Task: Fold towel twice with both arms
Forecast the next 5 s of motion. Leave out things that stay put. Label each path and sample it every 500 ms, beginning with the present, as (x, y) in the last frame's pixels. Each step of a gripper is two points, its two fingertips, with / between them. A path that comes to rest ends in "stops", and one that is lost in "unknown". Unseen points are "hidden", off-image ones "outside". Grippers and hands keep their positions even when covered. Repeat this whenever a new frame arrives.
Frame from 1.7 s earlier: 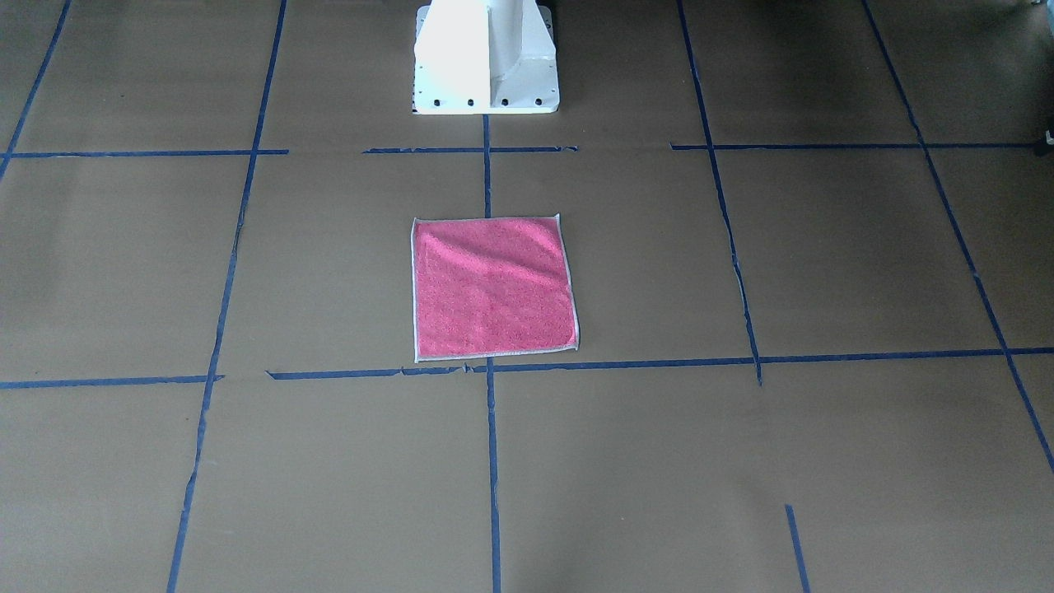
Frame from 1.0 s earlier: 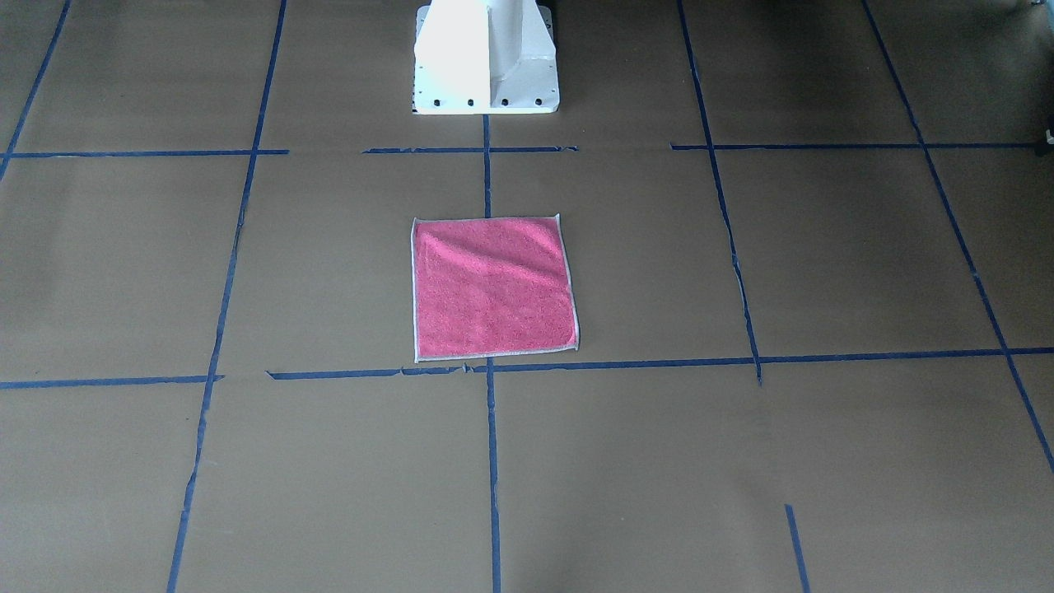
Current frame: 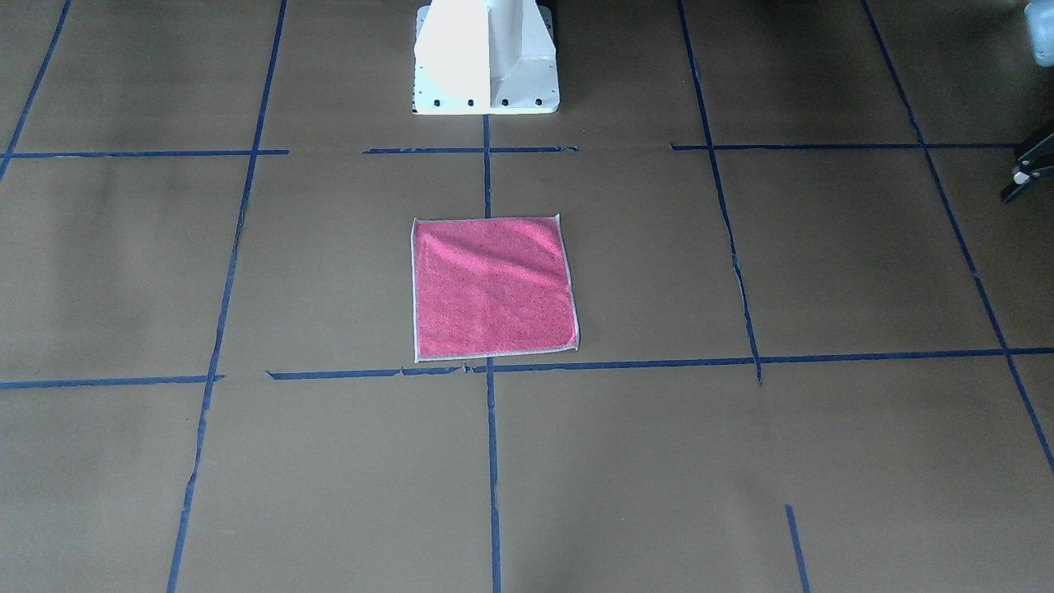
robot's left gripper: outside/(1008, 204) (924, 240)/(863, 214) (776, 227)/(720, 220) (649, 211)/(609, 209) (624, 202)/(585, 200) (618, 200)/(578, 198) stops
robot's right gripper: outside (135, 214)/(69, 235) (287, 211)/(230, 217) (385, 210)/(332, 207) (423, 215)/(383, 209) (433, 221)/(396, 213) (434, 225)/(405, 218) (433, 225)/(413, 221) (429, 228)/(410, 224) (425, 231)/(412, 227) (419, 229)/(419, 229)

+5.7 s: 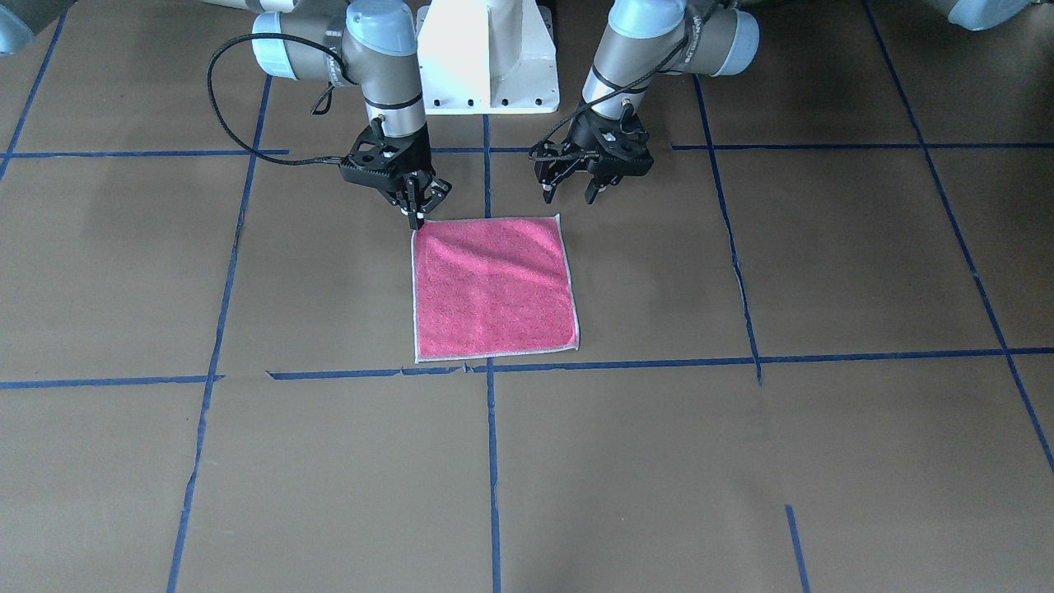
pink and grey towel: (492, 287) (492, 287) (492, 287) (492, 287) (492, 287) (492, 287) (492, 287) (492, 288) (492, 284) (492, 273) (493, 260)
robot's left gripper: (586, 204)/(544, 203) (569, 219)/(539, 219) (568, 228)/(540, 229) (567, 228)/(540, 230) (566, 227)/(539, 229) (563, 223)/(536, 225) (561, 222)/(535, 223) (553, 223)/(543, 223) (548, 221)/(546, 221) (548, 211)/(547, 211) (552, 173)/(551, 173)
robot's right gripper: (420, 228)/(419, 228) (419, 228)/(419, 228) (419, 229)/(419, 229) (418, 229)/(418, 229) (418, 230)/(418, 230) (418, 230)/(418, 230) (418, 230)/(417, 230) (417, 230)/(417, 230) (417, 231)/(416, 231) (418, 225)/(418, 225) (417, 186)/(416, 186)

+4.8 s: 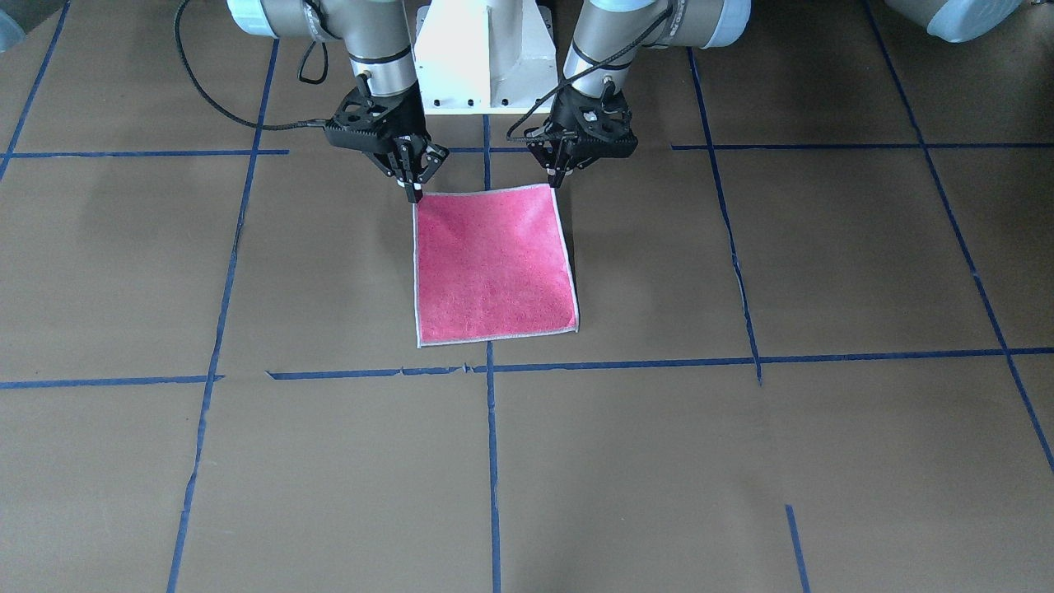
pink and grey towel: (492, 265) (493, 249) (495, 241) (496, 256) (497, 269) stops
robot's left gripper: (551, 188)/(550, 188) (555, 160)/(554, 160) (565, 189)/(564, 189) (563, 227)/(562, 227) (563, 259)/(562, 259) (568, 276)/(568, 276) (585, 293)/(569, 295) (609, 292)/(553, 294) (603, 261)/(547, 258) (581, 246)/(542, 246) (576, 248)/(547, 250)
robot's right gripper: (418, 202)/(418, 202) (417, 173)/(417, 173) (415, 191)/(414, 191) (424, 218)/(424, 218) (429, 264)/(429, 264) (431, 285)/(431, 285) (430, 301)/(410, 296) (426, 311)/(367, 302) (352, 311)/(286, 312) (280, 294)/(210, 303) (268, 284)/(198, 294)

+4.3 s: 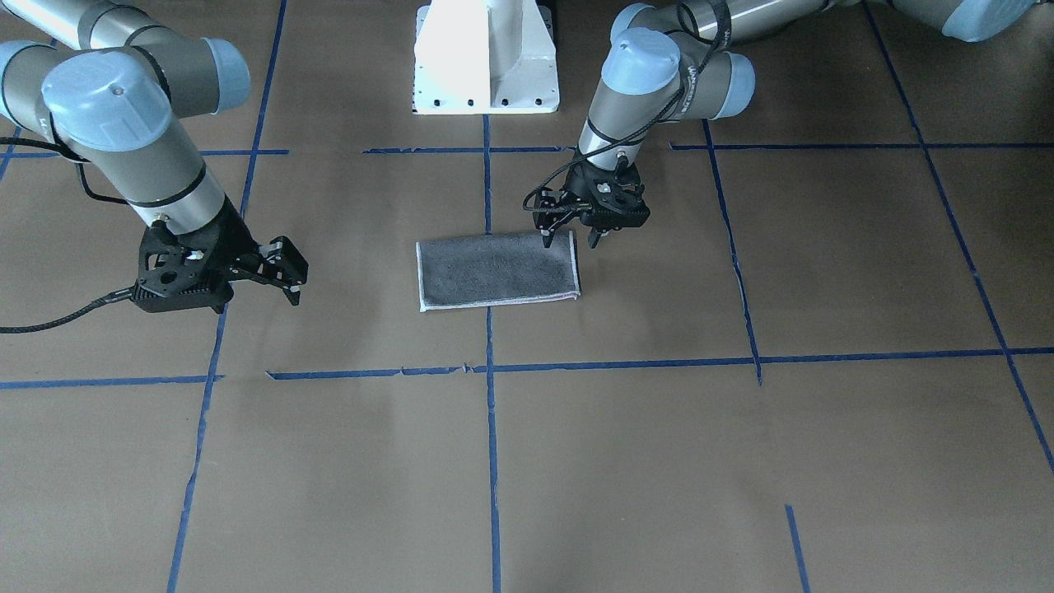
pink and grey towel: (497, 270) (497, 270) (497, 270) (497, 270) (497, 270) (497, 270) (495, 270) (487, 271) (471, 273) (459, 275) (455, 275)
robot's left gripper: (592, 248)/(542, 247) (575, 247)/(545, 248) (576, 249)/(547, 251) (575, 248)/(547, 250) (571, 246)/(547, 248) (564, 247)/(554, 248) (556, 244)/(555, 244) (524, 238)/(524, 238) (470, 251)/(469, 251) (431, 257)/(430, 257) (415, 257)/(411, 258)
robot's right gripper: (298, 301)/(229, 309) (269, 284)/(199, 295) (267, 284)/(197, 294) (266, 285)/(195, 295) (266, 284)/(196, 295) (266, 284)/(196, 295) (267, 284)/(197, 295) (266, 284)/(196, 294) (248, 287)/(177, 297) (225, 287)/(154, 298) (222, 288)/(150, 298)

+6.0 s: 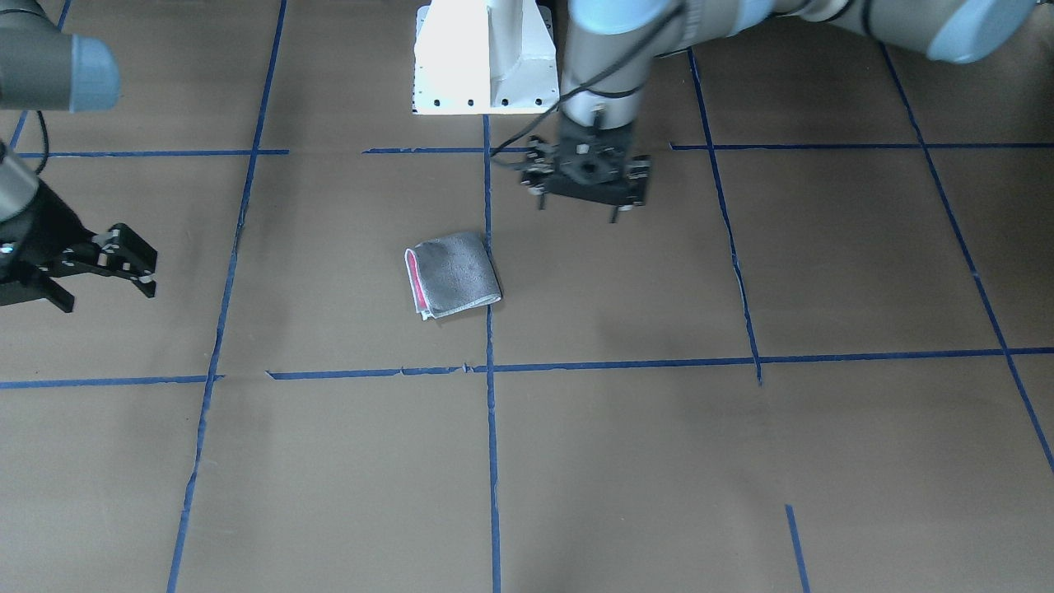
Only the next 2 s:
robot's left gripper: (606, 223)/(541, 211) (872, 235)/(800, 209) outside/(1009, 192) outside/(1052, 188) outside
robot's right gripper: (151, 293)/(74, 308) outside outside outside outside

